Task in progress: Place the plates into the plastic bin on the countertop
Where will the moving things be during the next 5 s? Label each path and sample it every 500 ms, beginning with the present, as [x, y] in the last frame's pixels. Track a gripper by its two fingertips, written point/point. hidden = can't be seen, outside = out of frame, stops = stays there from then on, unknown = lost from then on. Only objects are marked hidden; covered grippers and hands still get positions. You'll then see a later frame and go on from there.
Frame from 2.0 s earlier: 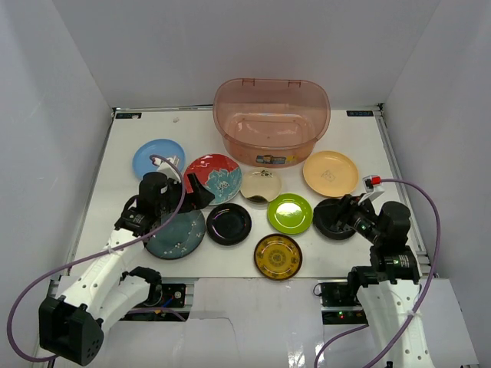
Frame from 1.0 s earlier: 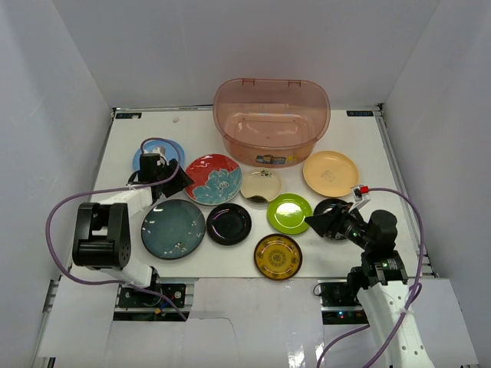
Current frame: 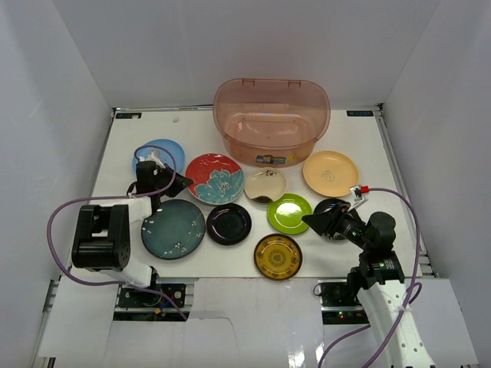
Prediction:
red plate with teal flower: [215, 179] [214, 181] [226, 203] [232, 212] [236, 190] [269, 119] [271, 128] [274, 134] stops
robot's left gripper: [191, 181]/[191, 181] [188, 180]/[188, 180] [197, 200]/[197, 200] [205, 204]/[205, 204] [201, 186]/[215, 189] [195, 184]/[215, 190] [201, 188]/[219, 194] [199, 189]/[218, 194] [174, 178]/[196, 177] [150, 182]/[172, 172] [157, 182]/[179, 174]
robot's right gripper: [302, 217]/[309, 216] [295, 217]/[304, 217] [262, 220]/[273, 217] [256, 206]/[258, 206] [258, 182]/[259, 182] [294, 110]/[294, 110] [287, 126]/[288, 126] [283, 111]/[304, 116] [246, 146]/[250, 145] [197, 212]/[207, 205] [188, 215]/[196, 210]

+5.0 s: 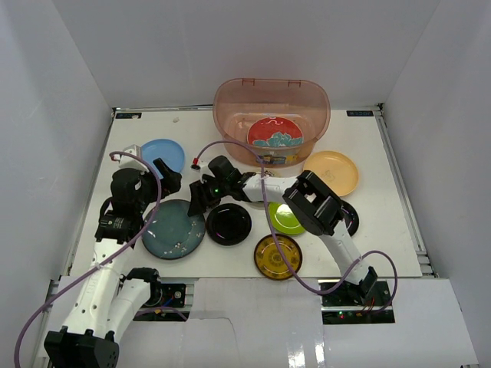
large dark teal plate: [173, 228] [173, 226] [202, 183] [265, 112] [269, 130] [273, 133] stops
light blue plate: [159, 160] [159, 160] [159, 160] [159, 160] [159, 160] [159, 160] [159, 160] [172, 149] [240, 89] [257, 109] [273, 129]
pale orange plate: [331, 173] [331, 173] [331, 173] [331, 173] [331, 173] [331, 173] [331, 173] [331, 173] [331, 172] [341, 141] [351, 109]
robot's left gripper: [157, 182]/[179, 174] [161, 178]/[183, 173] [141, 170]/[163, 157] [156, 180]/[174, 165] [159, 183]/[174, 166] [147, 191]/[156, 171] [147, 182]/[153, 169] [153, 167]/[153, 167] [211, 102]/[211, 102] [252, 114]/[252, 114] [250, 120]/[265, 115]
robot's right gripper: [188, 215]/[196, 210] [185, 215]/[186, 215] [224, 159]/[224, 159] [290, 105]/[291, 105] [288, 124]/[289, 126] [280, 125]/[298, 130] [312, 116]/[312, 116] [356, 173]/[368, 188] [350, 180]/[357, 189] [354, 181]/[354, 181] [381, 134]/[381, 134]

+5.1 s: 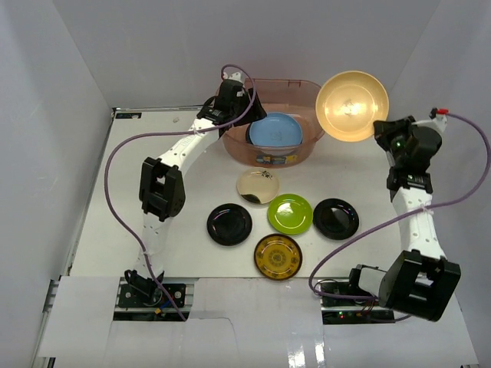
pale orange plate: [352, 106] [293, 108] [274, 128] [272, 132] stops
small black plate: [229, 224] [229, 224] [229, 224] [230, 224] [236, 221] [239, 180] [258, 133] [272, 119] [277, 130] stops
small black plate: [336, 219] [336, 219] [336, 219] [336, 219] [336, 219] [336, 219] [333, 214] [330, 198] [321, 154] [284, 115] [276, 131]
robot's left gripper: [250, 118]/[266, 114] [205, 140]/[227, 137] [194, 228]/[215, 222] [204, 232]/[220, 225] [215, 226]/[215, 226] [216, 184]/[216, 184] [238, 125]/[238, 125] [252, 120]/[255, 119] [238, 119]/[255, 114] [215, 182]/[230, 176] [226, 193]/[239, 187]
robot's right gripper: [375, 122]/[376, 122] [307, 97]/[307, 97] [287, 113]/[303, 115] [320, 146]/[320, 146] [341, 201]/[359, 211] [351, 217]/[364, 230] [349, 217]/[356, 224] [350, 209]/[350, 209] [350, 159]/[350, 159] [303, 108]/[303, 108] [287, 111]/[300, 115]

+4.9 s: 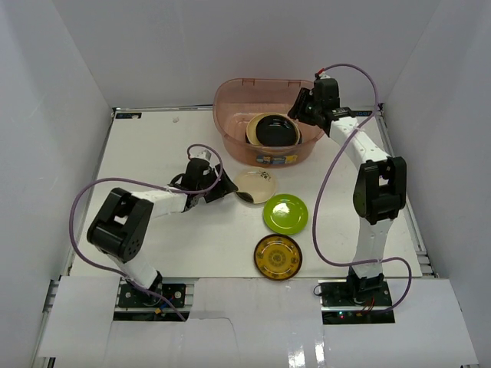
cream plate with dark patch: [255, 186] [254, 186] [251, 184] [252, 154] [276, 114] [278, 129] stops
lime green plate: [285, 214] [286, 214] [287, 215] [286, 213] [288, 202] [293, 163] [287, 121] [284, 127] stops
yellow patterned plate with brown rim: [278, 257] [278, 257] [278, 257] [278, 257] [278, 258] [278, 258] [278, 258] [278, 258] [278, 258] [284, 239] [296, 115]
robot's left gripper: [224, 194]/[237, 188] [235, 186]/[240, 183] [231, 187]/[231, 187] [228, 143]/[228, 143] [257, 113]/[257, 113] [245, 105]/[264, 103] [219, 188]/[236, 185] [236, 240]/[252, 240] [254, 250]/[262, 252] [266, 239]/[266, 239] [272, 110]/[272, 110]
robot's right gripper: [289, 113]/[298, 116] [299, 168]/[305, 169] [300, 223]/[313, 227] [302, 222]/[304, 223] [308, 208]/[308, 208] [316, 170]/[316, 170] [307, 125]/[307, 125] [295, 114]/[307, 119] [306, 134]/[319, 138] [319, 193]/[330, 195] [329, 205]/[329, 205]

